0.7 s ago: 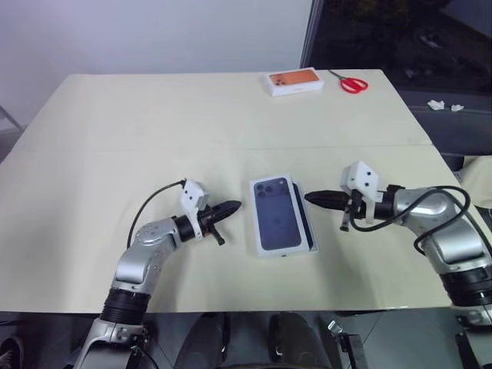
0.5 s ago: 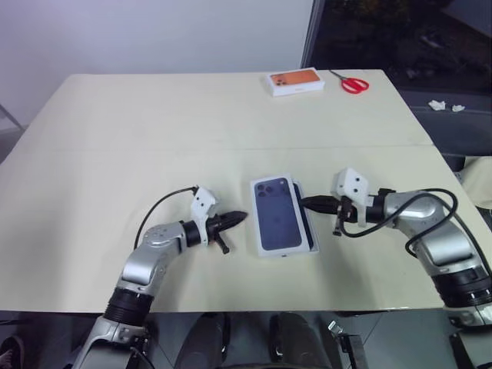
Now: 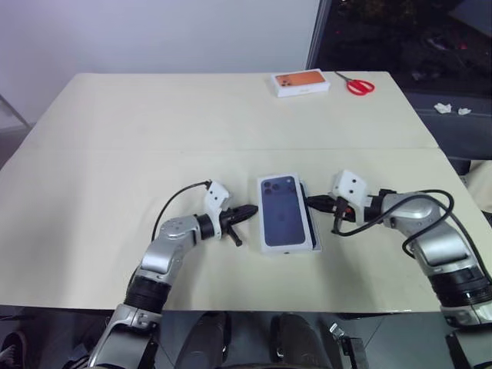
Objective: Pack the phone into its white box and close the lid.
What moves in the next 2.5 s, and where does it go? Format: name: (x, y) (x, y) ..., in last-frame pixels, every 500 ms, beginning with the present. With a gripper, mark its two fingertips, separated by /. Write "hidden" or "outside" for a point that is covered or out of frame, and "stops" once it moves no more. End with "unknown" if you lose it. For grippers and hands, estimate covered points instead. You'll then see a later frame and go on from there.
white box lid with blue phone picture: (283, 212) (290, 214) (297, 215) (301, 217) (298, 217) (296, 217)
white box base holding a dark phone: (291, 217) (294, 217) (298, 218) (301, 219) hidden hidden
left gripper: (258, 208)/(257, 210) (265, 209)/(263, 211) (271, 212)/(269, 214) (274, 215)/(273, 216) (268, 214)/(267, 215) (242, 207)/(240, 208)
right gripper: (304, 201)/(306, 202) (311, 205)/(312, 207) (309, 191)/(310, 193) (301, 181)/(302, 183) (299, 203)/(300, 206) (294, 202)/(295, 204)

